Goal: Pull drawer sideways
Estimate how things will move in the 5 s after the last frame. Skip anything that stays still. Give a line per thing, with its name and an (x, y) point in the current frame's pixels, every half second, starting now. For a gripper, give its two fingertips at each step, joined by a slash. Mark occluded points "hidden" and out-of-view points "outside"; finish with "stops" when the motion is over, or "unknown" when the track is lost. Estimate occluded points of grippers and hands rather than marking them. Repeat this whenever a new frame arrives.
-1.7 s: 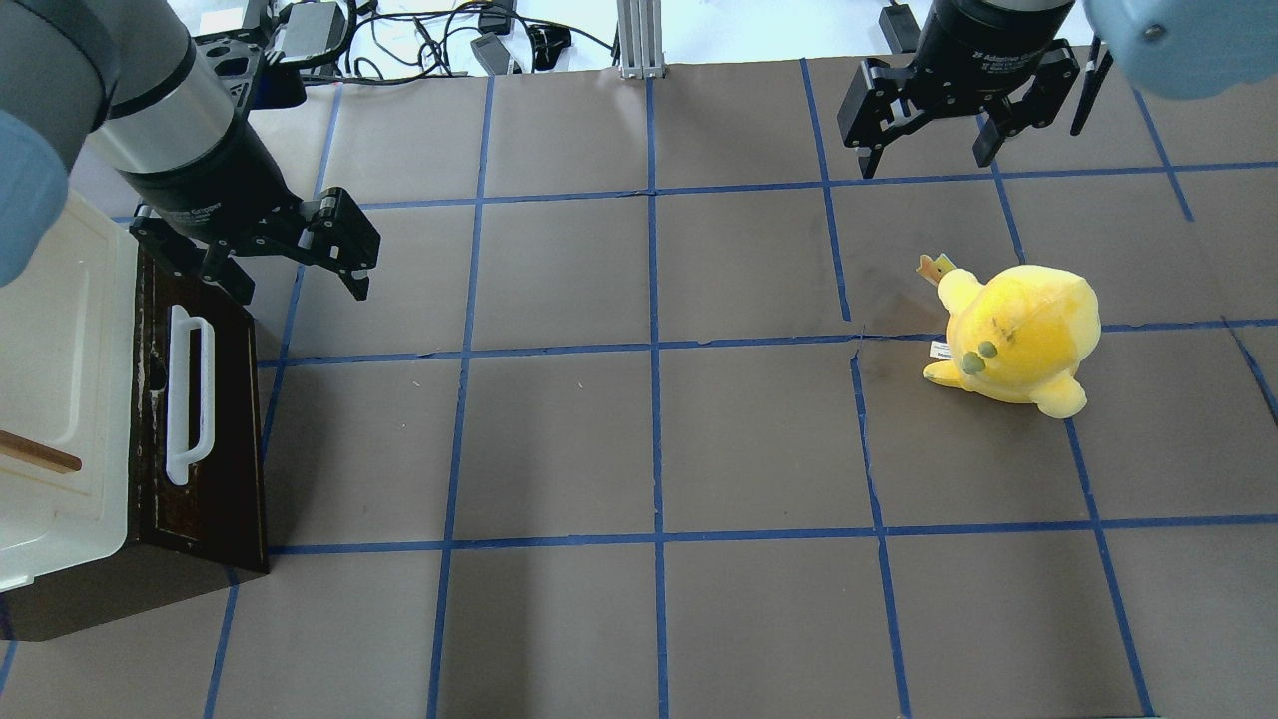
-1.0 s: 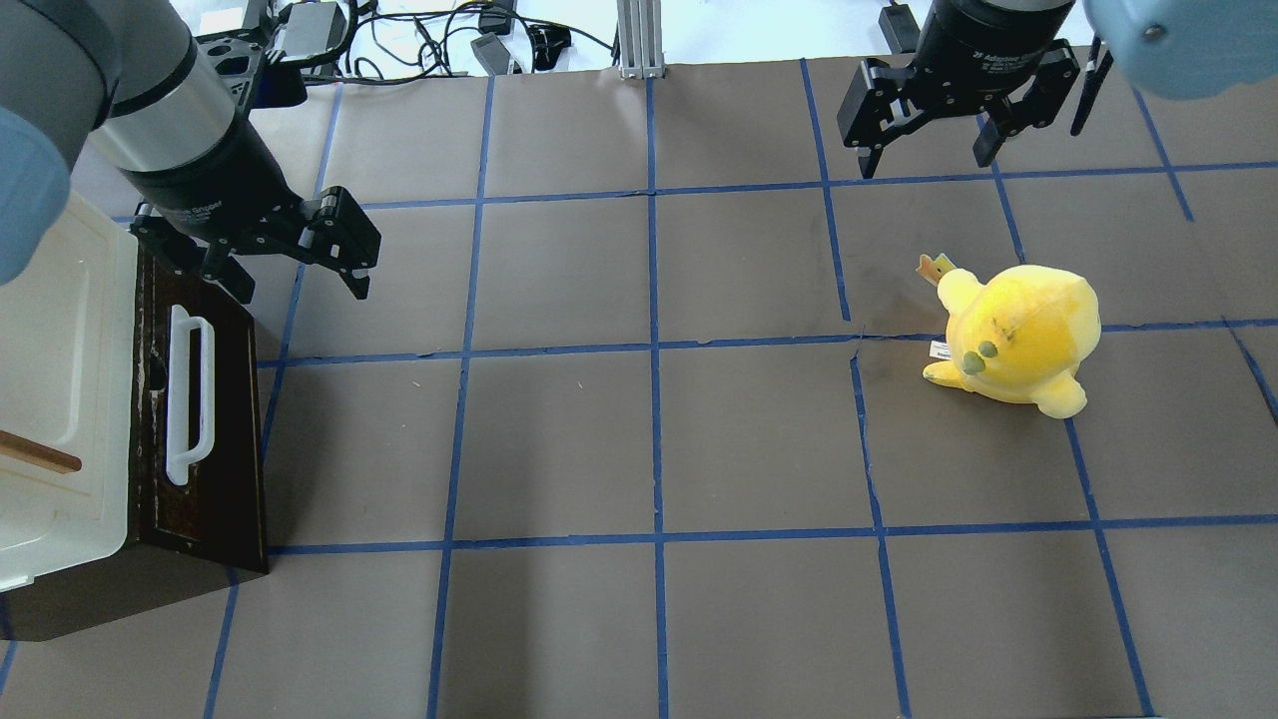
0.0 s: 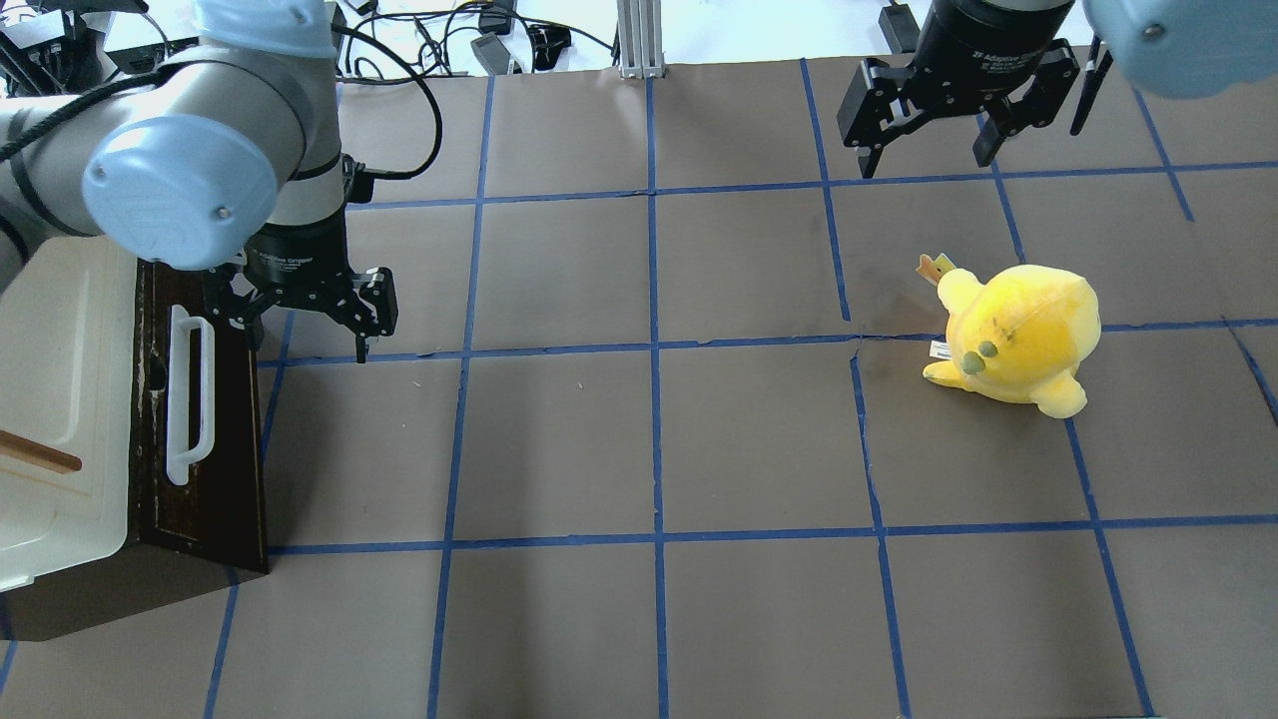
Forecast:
brown drawer with white handle: (132, 401) (132, 401) (132, 401) (132, 401) (132, 401) (132, 401) (132, 401) (135, 401) (141, 399) (152, 398) (160, 396)
robot's left gripper: (264, 346)/(361, 356) (232, 343)/(320, 375) (222, 318)/(288, 376) (220, 335)/(279, 391) (196, 337)/(256, 392) (177, 345)/(231, 394) (180, 357)/(217, 390) (191, 367)/(208, 382) (197, 361)/(214, 377) (211, 355)/(227, 370) (216, 352)/(232, 368)

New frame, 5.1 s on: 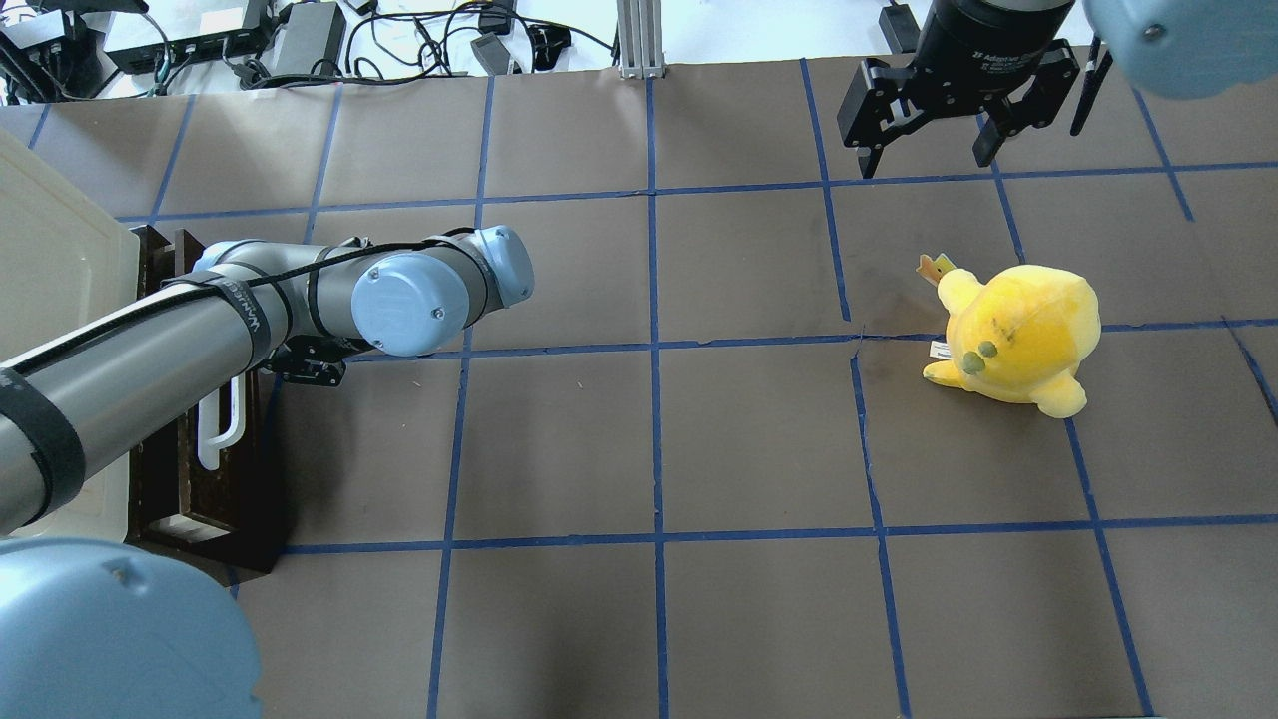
brown drawer with white handle: (162, 395) (173, 394) (181, 393) (186, 391) (191, 391) (200, 389) (209, 388) stops
robot's left gripper: (218, 352)/(234, 367) (233, 350)/(248, 366) (243, 350)/(258, 366) (248, 349)/(262, 365) (255, 346)/(270, 362) (265, 343)/(279, 359) (276, 340)/(290, 356) (275, 331)/(301, 362) (284, 306)/(345, 364) (346, 282)/(443, 327) (327, 293)/(439, 300)

